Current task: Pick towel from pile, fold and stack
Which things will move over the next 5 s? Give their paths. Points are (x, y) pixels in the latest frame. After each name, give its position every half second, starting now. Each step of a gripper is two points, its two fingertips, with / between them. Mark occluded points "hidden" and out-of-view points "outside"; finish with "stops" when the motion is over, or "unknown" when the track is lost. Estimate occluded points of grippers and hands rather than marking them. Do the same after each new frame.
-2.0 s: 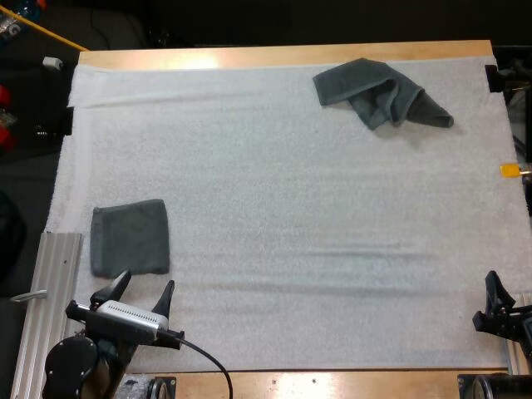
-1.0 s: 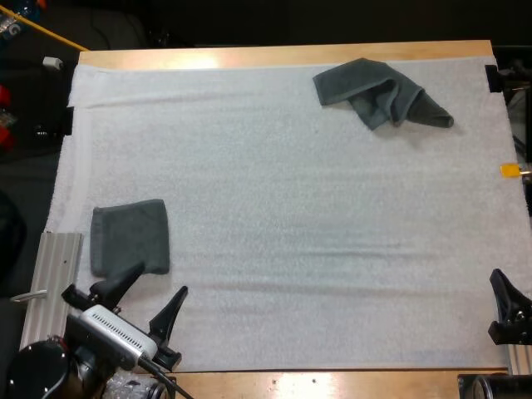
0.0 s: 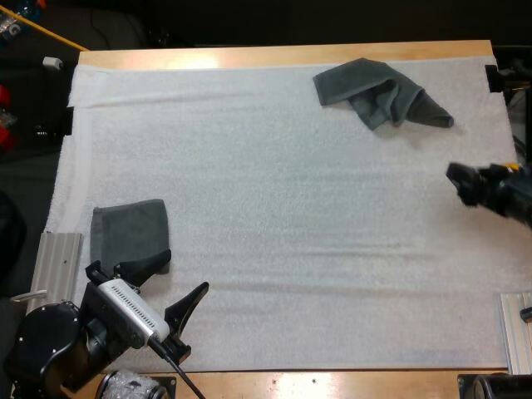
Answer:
dark gray towel: (382, 94) (382, 94) (382, 94) (382, 94) (379, 96) (375, 105) (379, 120) (349, 213) (325, 247) (306, 239) (306, 239)
robot's left gripper: (171, 259)/(204, 286) (171, 259)/(204, 286) (171, 259)/(204, 286) (171, 259)/(204, 286) (171, 259)/(204, 286) (171, 259)/(204, 286) (171, 262)/(204, 288) (173, 274)/(205, 300) stops
robot's right gripper: (454, 170)/(496, 159) (435, 125)/(469, 129) (405, 106)/(431, 119) (395, 91)/(416, 108) (395, 102)/(397, 104) (389, 77)/(391, 77) (398, 106)/(401, 105) (362, 217)/(365, 215) (317, 214)/(324, 209) (319, 238)/(348, 217) (307, 255)/(334, 238)

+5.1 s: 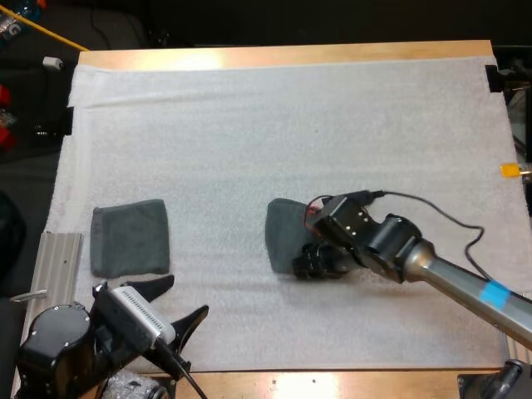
dark gray towel: (306, 239) (306, 239) (308, 238) (317, 238) (325, 239) (336, 243) (344, 249) stops
robot's left gripper: (174, 285)/(205, 309) (172, 308)/(203, 329) (171, 313)/(202, 334) (171, 313)/(202, 334) (171, 312)/(202, 334) (172, 305)/(203, 327) (172, 304)/(203, 326) (173, 302)/(203, 324) (172, 305)/(203, 327) (182, 312)/(210, 336) (182, 312)/(210, 336)
robot's right gripper: (306, 259)/(333, 243) (295, 258)/(322, 246) (305, 243)/(310, 241) (307, 208)/(309, 207) (332, 182)/(333, 181) (365, 250)/(367, 250) (386, 274)/(416, 259) (389, 293)/(419, 279) (369, 309)/(397, 300) (362, 302)/(390, 297) (359, 289)/(360, 289)

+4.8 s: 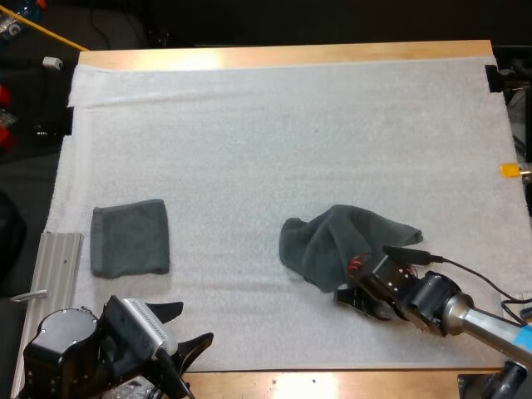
dark gray towel: (347, 251) (344, 245) (357, 245) (351, 267) (319, 295) (309, 275) (308, 242) stops
robot's right gripper: (366, 296)/(368, 295) (347, 256)/(347, 256) (371, 216)/(372, 216) (373, 229)/(374, 229) (326, 245)/(327, 245) (343, 176)/(344, 176) (336, 171)/(367, 160) (369, 193)/(391, 182) (384, 220)/(405, 212) (372, 231)/(392, 226) (382, 233)/(383, 233)

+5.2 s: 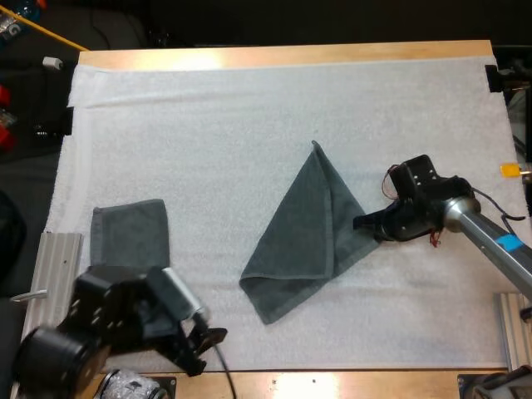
dark gray towel: (310, 241) (312, 241) (312, 241) (312, 241) (315, 239) (322, 237) (331, 240) (353, 269) (334, 272) (343, 281) (339, 296)
robot's left gripper: (202, 305)/(227, 328) (246, 286)/(269, 313) (276, 293)/(295, 322) (275, 301)/(292, 321) (270, 307)/(285, 326) (276, 312)/(277, 314) (295, 291)/(296, 293) (296, 271)/(297, 273) (262, 271)/(264, 272) (268, 291)/(270, 292) (252, 294)/(253, 295)
robot's right gripper: (383, 230)/(384, 230) (385, 233)/(386, 233) (385, 233)/(386, 233) (385, 233)/(386, 233) (386, 233)/(386, 233) (386, 237)/(387, 236) (399, 219)/(400, 218) (437, 245)/(438, 245) (428, 254)/(429, 253) (429, 268)/(430, 267) (438, 265)/(439, 265)

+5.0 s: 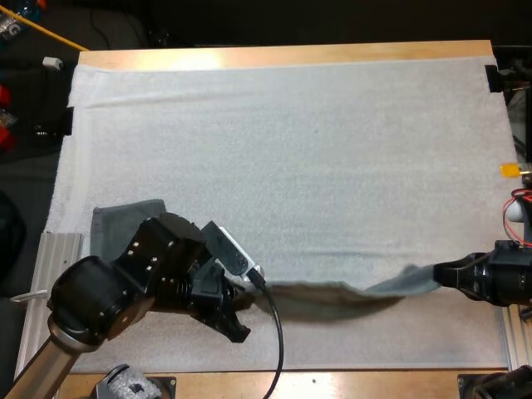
dark gray towel: (339, 296) (331, 270) (323, 244) (318, 232) stops
robot's left gripper: (252, 294)/(253, 295) (266, 226)/(268, 227) (274, 184)/(276, 184) (279, 192)/(280, 192) (274, 195)/(288, 197) (262, 183)/(291, 190) (238, 193)/(269, 204) (210, 228)/(243, 242) (195, 281)/(227, 295) (188, 310)/(219, 323) (192, 308)/(222, 320)
robot's right gripper: (438, 265)/(439, 265) (405, 209)/(407, 209) (382, 169)/(383, 169) (386, 165)/(387, 165) (379, 154)/(394, 155) (383, 156)/(426, 148) (414, 178)/(462, 163) (431, 208)/(482, 191) (445, 230)/(498, 212) (442, 281)/(490, 264) (409, 296)/(449, 289)

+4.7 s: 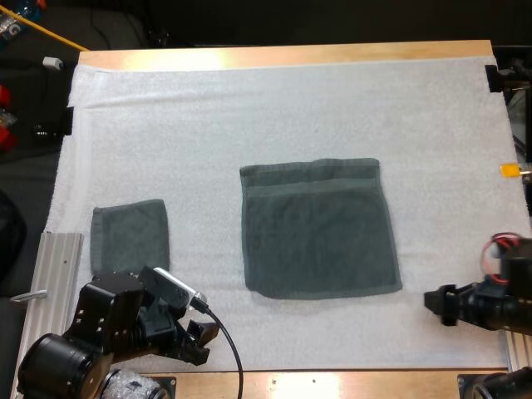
dark gray towel: (317, 229) (317, 229) (317, 229) (317, 229) (317, 229) (319, 229) (319, 229) (319, 229) (319, 229) (321, 233) (323, 245)
robot's left gripper: (188, 310)/(220, 323) (192, 309)/(223, 320) (192, 309)/(223, 320) (192, 309)/(223, 320) (193, 304)/(224, 315) (213, 292)/(241, 301) (257, 284)/(283, 289) (262, 282)/(290, 283) (268, 286)/(288, 286) (278, 294)/(278, 294) (268, 309)/(268, 309)
robot's right gripper: (430, 302)/(473, 286) (400, 287)/(438, 283) (389, 275)/(413, 279) (388, 279)/(410, 283) (397, 282)/(403, 283) (410, 279)/(410, 279) (414, 275)/(414, 275) (414, 275)/(414, 275) (414, 274)/(415, 274) (410, 275)/(411, 275) (422, 293)/(423, 293)

